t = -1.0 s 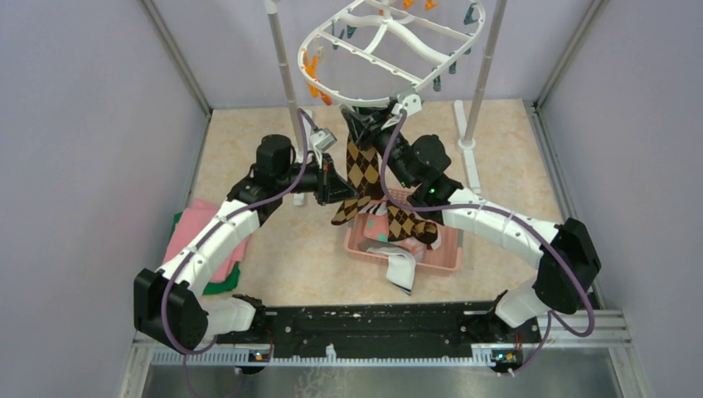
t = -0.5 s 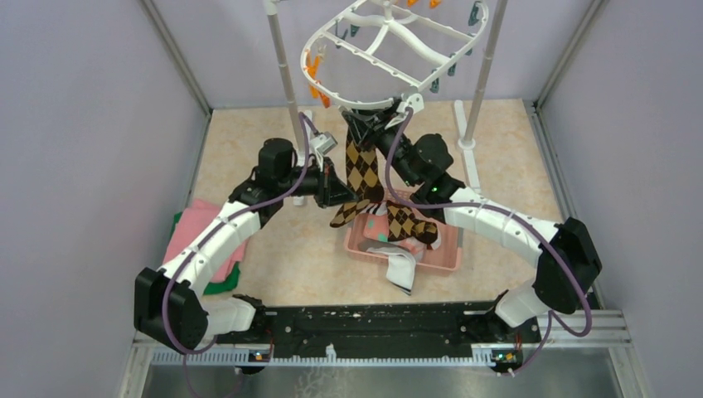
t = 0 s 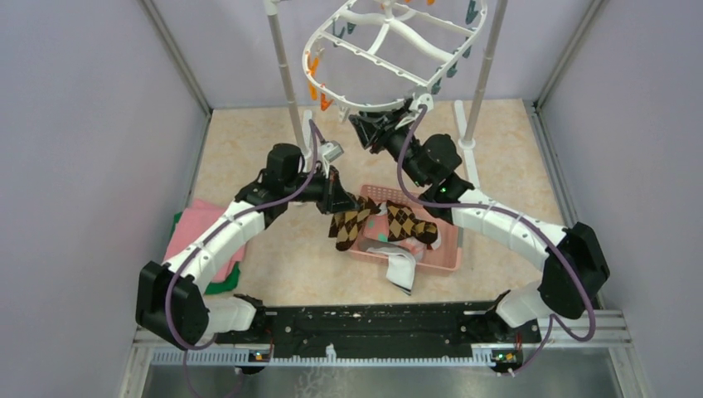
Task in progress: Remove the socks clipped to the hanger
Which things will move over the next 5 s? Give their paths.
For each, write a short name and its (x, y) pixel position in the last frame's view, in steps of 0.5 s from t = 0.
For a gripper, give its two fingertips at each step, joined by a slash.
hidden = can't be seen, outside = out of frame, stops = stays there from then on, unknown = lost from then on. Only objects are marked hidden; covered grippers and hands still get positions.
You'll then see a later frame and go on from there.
brown argyle sock: (350, 222) (360, 217) (381, 220) (387, 227) stops
white sock with black stripes: (398, 265) (398, 265) (398, 265) (398, 265) (397, 262) (397, 245) (412, 230) (415, 232) stops
robot's left gripper: (359, 207)/(359, 207) (370, 210)/(370, 210) (394, 206)/(398, 214) (386, 204)/(392, 229) (323, 177)/(337, 201) (298, 188)/(316, 207) (296, 185)/(317, 202) (288, 181)/(313, 193) (282, 193)/(308, 201) (269, 196)/(297, 202) (263, 185)/(291, 189)
robot's right gripper: (351, 114)/(359, 111) (374, 157)/(401, 147) (414, 220)/(440, 214) (417, 273)/(440, 270) (402, 282)/(412, 279) (399, 226)/(400, 226) (412, 237)/(418, 237) (435, 201)/(468, 203) (488, 201)/(520, 217) (503, 194)/(532, 212) (482, 188)/(514, 196)

